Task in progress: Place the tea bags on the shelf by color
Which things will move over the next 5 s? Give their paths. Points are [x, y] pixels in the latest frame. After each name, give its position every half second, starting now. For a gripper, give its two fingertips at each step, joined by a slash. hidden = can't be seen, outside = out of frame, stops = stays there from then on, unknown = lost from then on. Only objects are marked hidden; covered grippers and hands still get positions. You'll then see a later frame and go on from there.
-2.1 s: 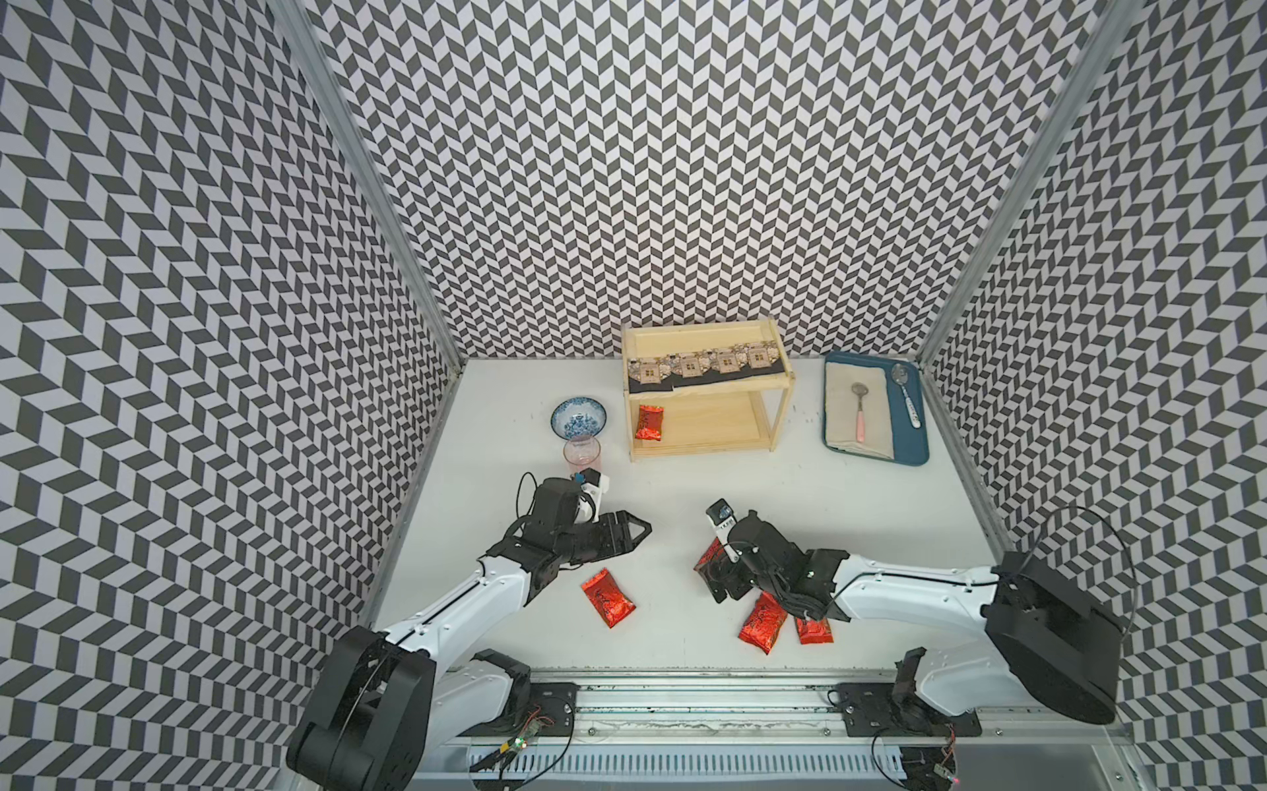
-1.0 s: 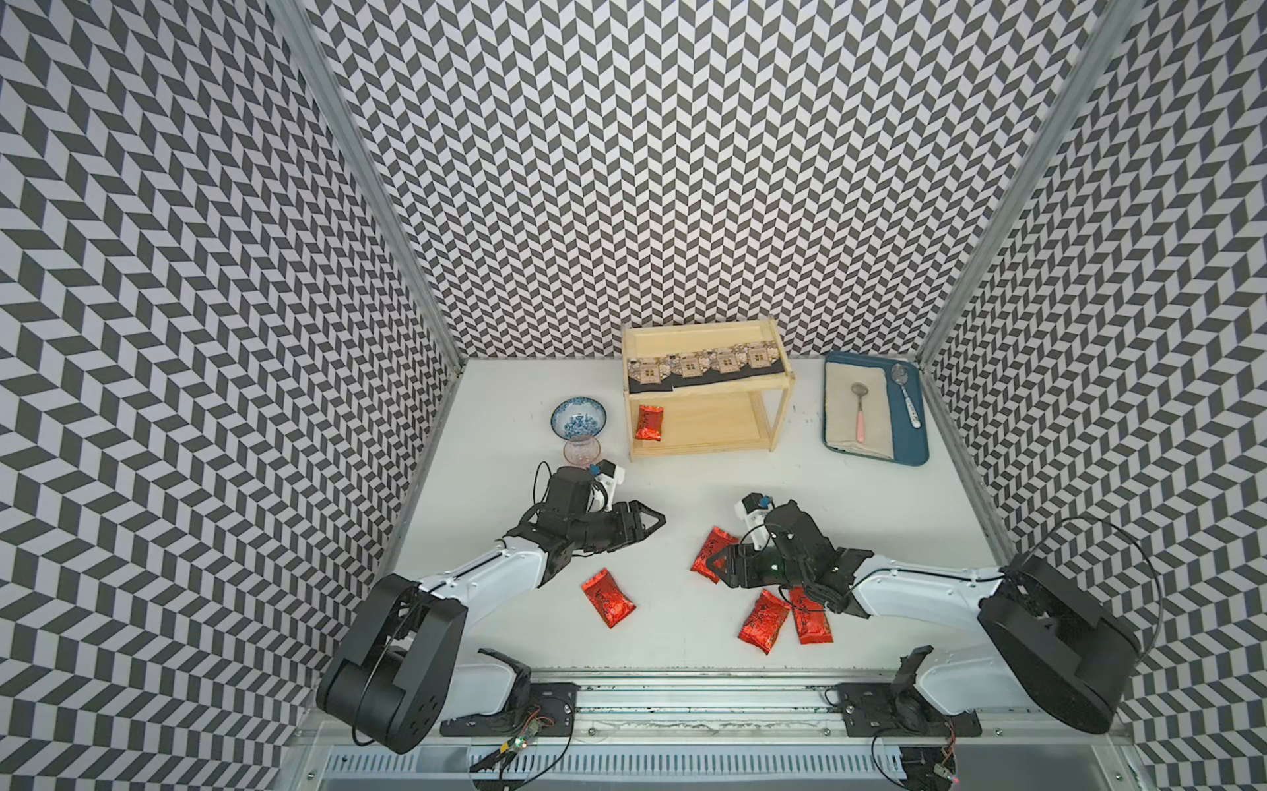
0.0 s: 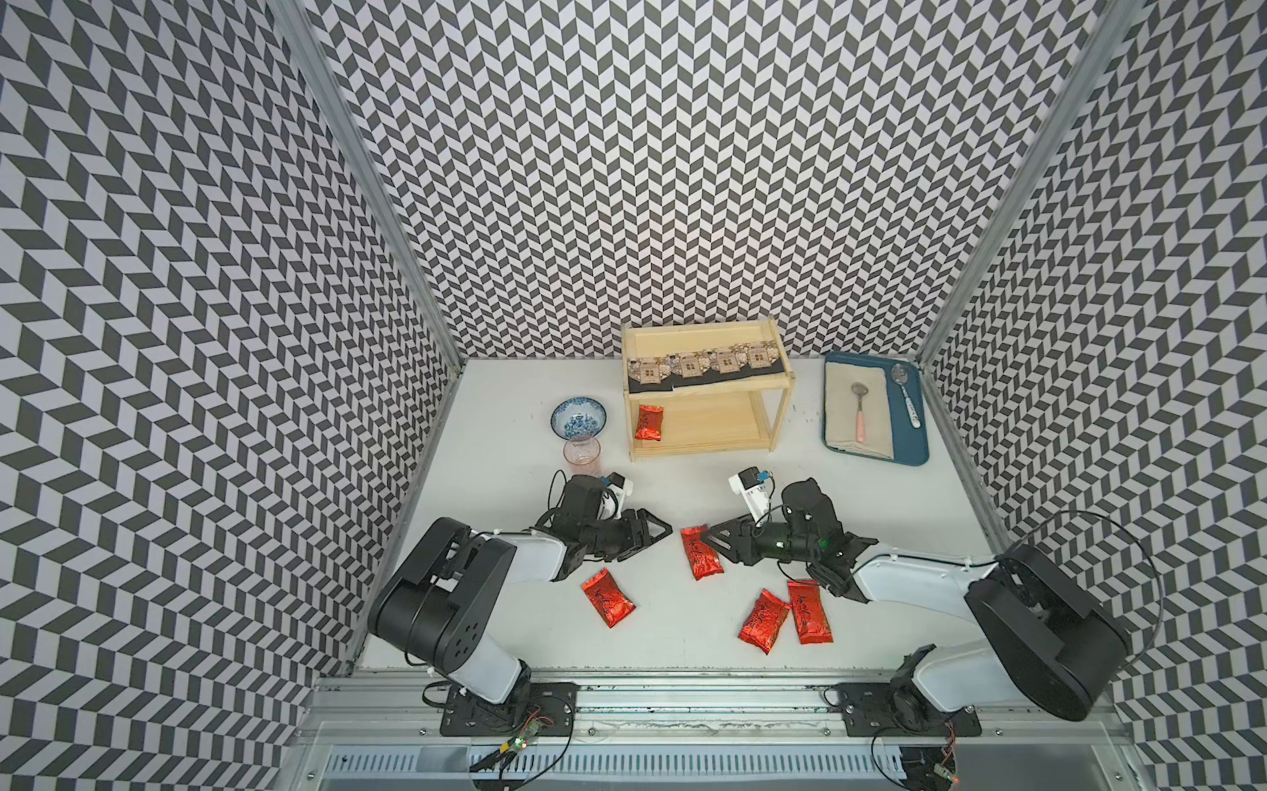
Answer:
red tea bag: [701, 552] [701, 552] [701, 552] [701, 549] [699, 536] [696, 517] [693, 500] [693, 497] stops
left gripper: [673, 528]/[667, 534] [683, 518]/[679, 524] [691, 524]/[687, 530] [685, 526]/[682, 530] [679, 515]/[677, 519] [674, 498]/[672, 502] [669, 482]/[667, 486] [671, 479]/[669, 483] stops
right gripper: [701, 538]/[709, 530] [704, 554]/[710, 546] [705, 557]/[711, 551] [712, 550]/[718, 544] [717, 542]/[721, 534] [720, 533]/[722, 523] [722, 524]/[722, 512] [710, 518]/[712, 509] [707, 516]/[709, 511] stops

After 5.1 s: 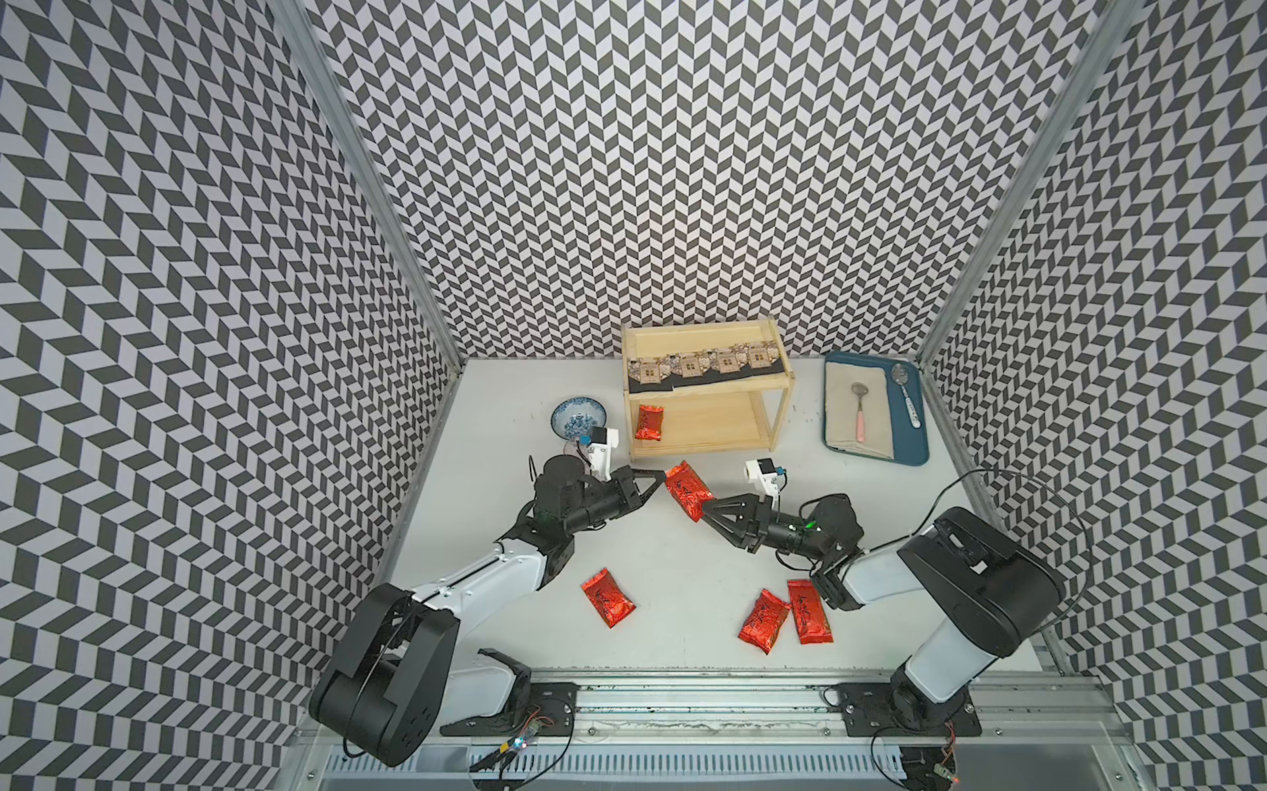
red tea bag: [689, 490] [687, 490] [688, 482] [687, 444] [683, 425] stops
left gripper: [665, 473]/[663, 477] [663, 471]/[661, 477] [658, 469]/[651, 479] [635, 465]/[627, 477] [633, 473]/[625, 484] [631, 473]/[623, 484] [629, 473]/[622, 484] [620, 470]/[614, 482] [597, 477]/[592, 488] [583, 492]/[579, 503] [589, 506]/[583, 516]
right gripper: [701, 510]/[703, 504] [699, 510]/[701, 506] [697, 502]/[700, 498] [689, 466]/[693, 462] [682, 446]/[686, 442] [676, 443]/[681, 437] [672, 440]/[675, 433] [675, 453]/[679, 444] [648, 548]/[664, 521] [616, 630]/[643, 579] [610, 628]/[645, 567]

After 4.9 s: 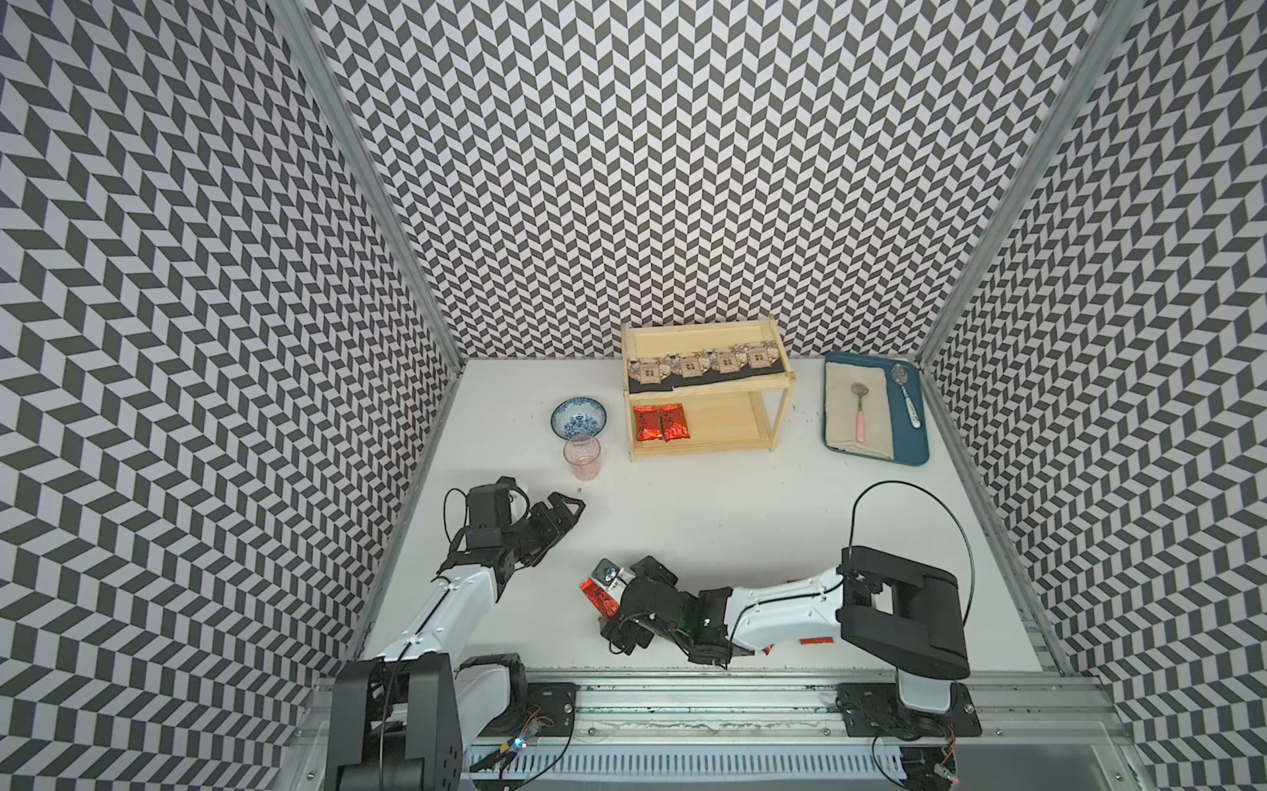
red tea bag: [606, 597] [604, 585] [604, 583] [604, 583] [607, 578] [618, 565] stops
left gripper: [586, 502]/[580, 512] [600, 521]/[594, 530] [610, 521]/[603, 530] [584, 482]/[580, 494] [583, 511]/[579, 521] [596, 528]/[590, 536] [603, 534]/[598, 542] [604, 542]/[600, 549] stops
right gripper: [608, 633]/[643, 570] [618, 608]/[650, 559] [620, 605]/[655, 554] [606, 614]/[638, 554] [595, 606]/[625, 546] [616, 584]/[646, 527] [651, 565]/[633, 538] [653, 566]/[646, 549] [649, 575]/[653, 568] stops

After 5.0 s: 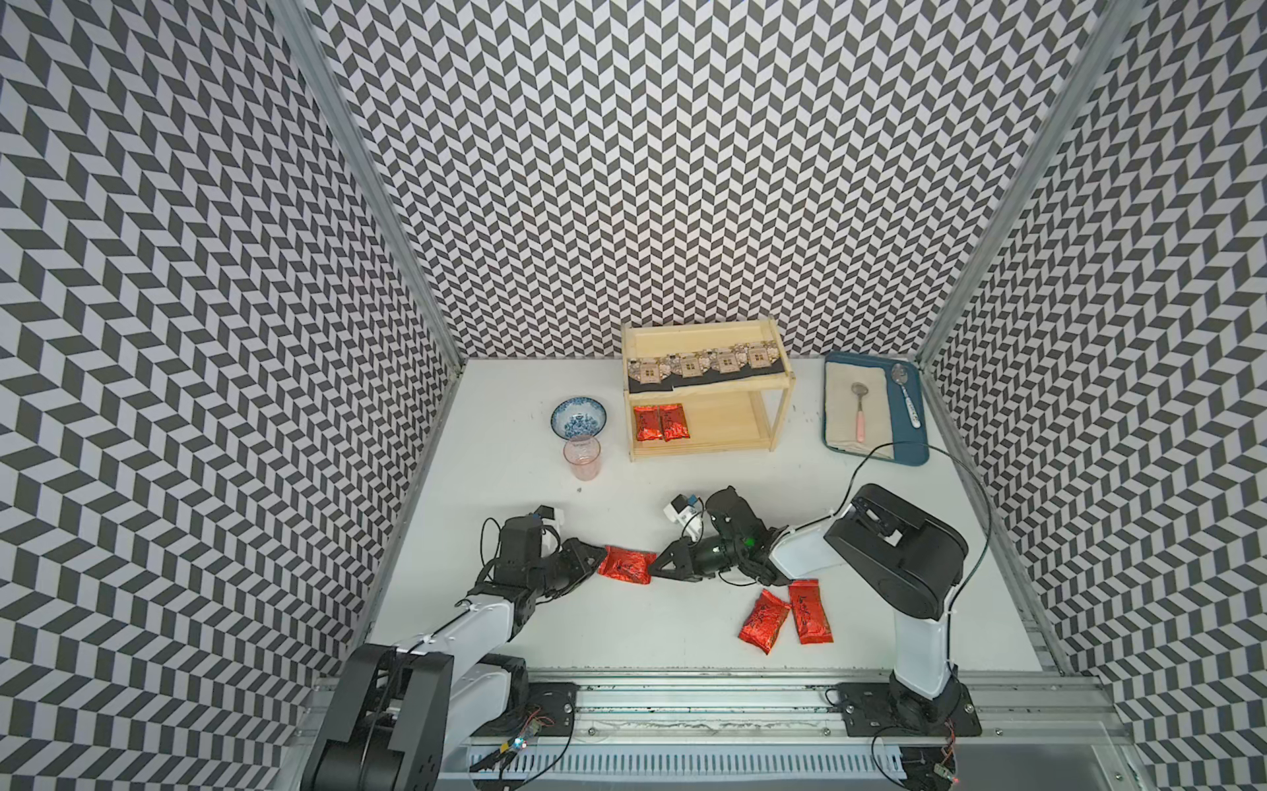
red tea bag: [628, 566] [626, 562] [643, 550] [646, 553] [647, 550] [647, 546] [647, 543] stops
right gripper: [649, 571]/[653, 566] [647, 566]/[651, 562] [665, 554]/[667, 550] [668, 555]/[670, 551] [668, 553]/[671, 549] [671, 550]/[674, 546] [680, 549]/[682, 543] [681, 551]/[684, 544] [671, 548]/[675, 540] stops

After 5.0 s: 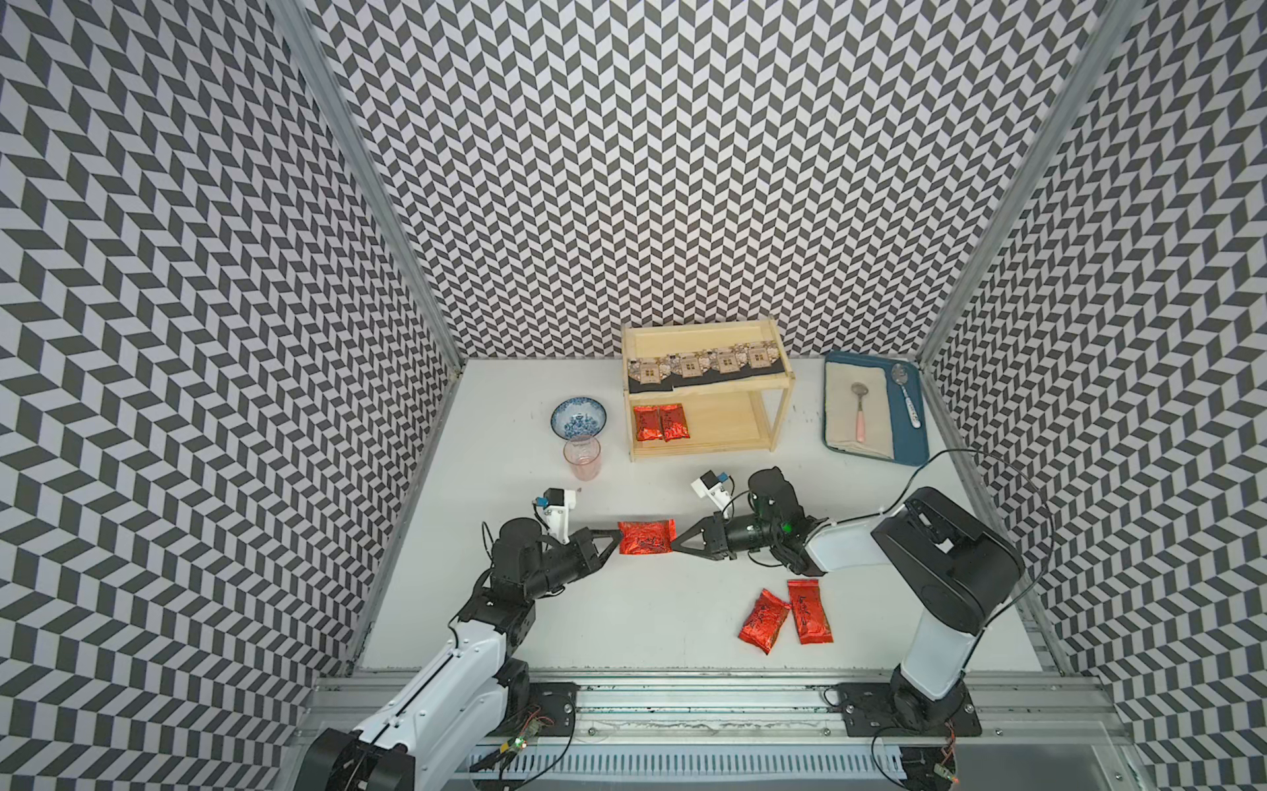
red tea bag: [647, 536] [680, 492] [716, 433] [713, 421] [709, 413] [704, 415] stops
left gripper: [622, 532]/[620, 538] [630, 489]/[624, 500] [624, 478]/[618, 490] [624, 484]/[619, 496] [624, 488]/[620, 500] [624, 488]/[620, 500] [626, 488]/[620, 500] [628, 489]/[622, 501] [646, 494]/[640, 506] [674, 498]/[668, 510] [677, 498]/[671, 510]
right gripper: [669, 546]/[671, 542] [697, 509]/[699, 505] [719, 455]/[724, 452] [714, 439]/[719, 435] [709, 430]/[715, 426] [704, 432]/[710, 428] [698, 434]/[703, 428] [696, 443]/[700, 431] [708, 480]/[720, 472] [739, 562]/[750, 549] [745, 623]/[753, 601]

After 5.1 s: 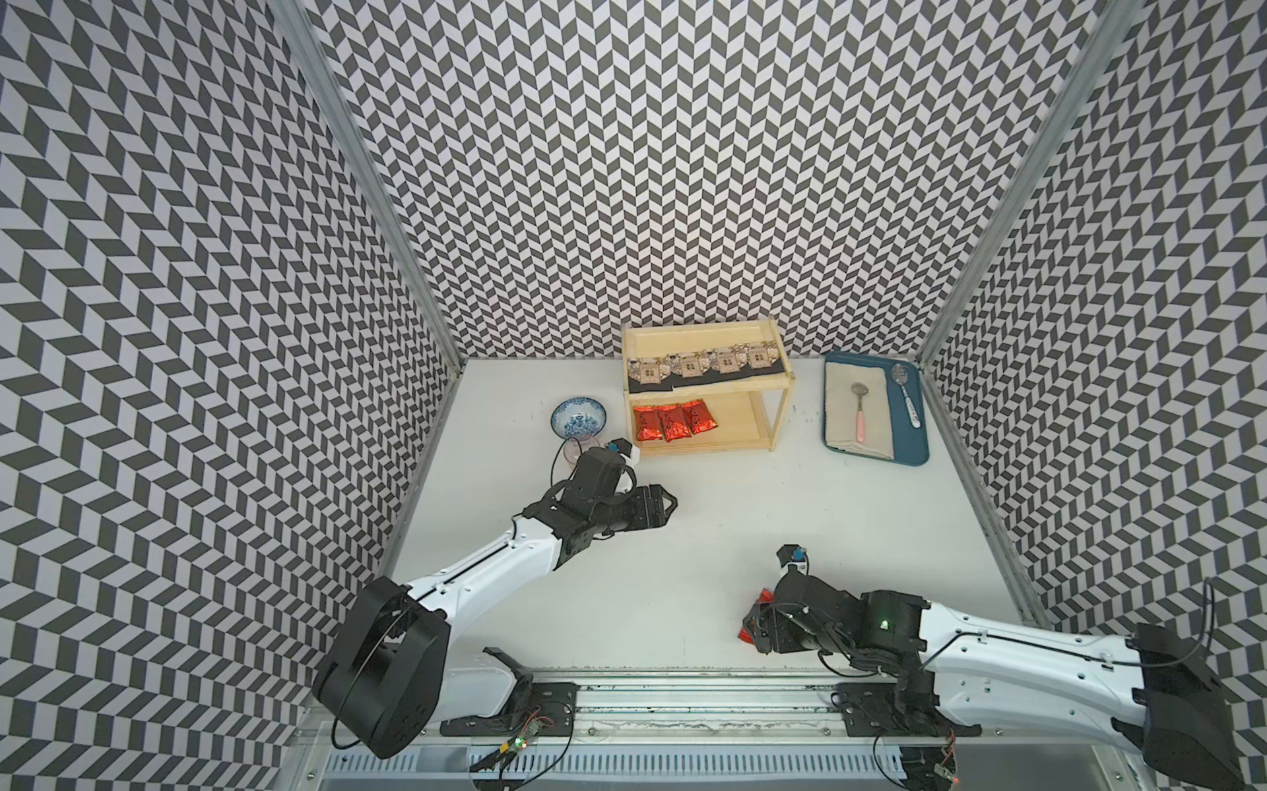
red tea bag: [764, 621] [760, 619] [734, 603] [723, 603] [721, 602] [721, 601] [721, 601] [719, 601] [715, 599] [705, 595] [701, 593]
left gripper: [677, 498]/[671, 510] [675, 498]/[669, 510] [665, 504]/[661, 514] [659, 522]/[655, 532] [681, 549]/[677, 557] [699, 566]/[695, 573] [697, 566]/[693, 574] [694, 568]/[690, 576] stops
right gripper: [746, 635]/[754, 611] [748, 633]/[754, 609] [721, 611]/[731, 587] [711, 600]/[699, 574] [734, 604]/[727, 587] [750, 613]/[752, 604] [743, 619]/[747, 612] [737, 617]/[741, 612] [733, 612]/[737, 608] [726, 609]/[729, 605] [719, 605]/[723, 599]

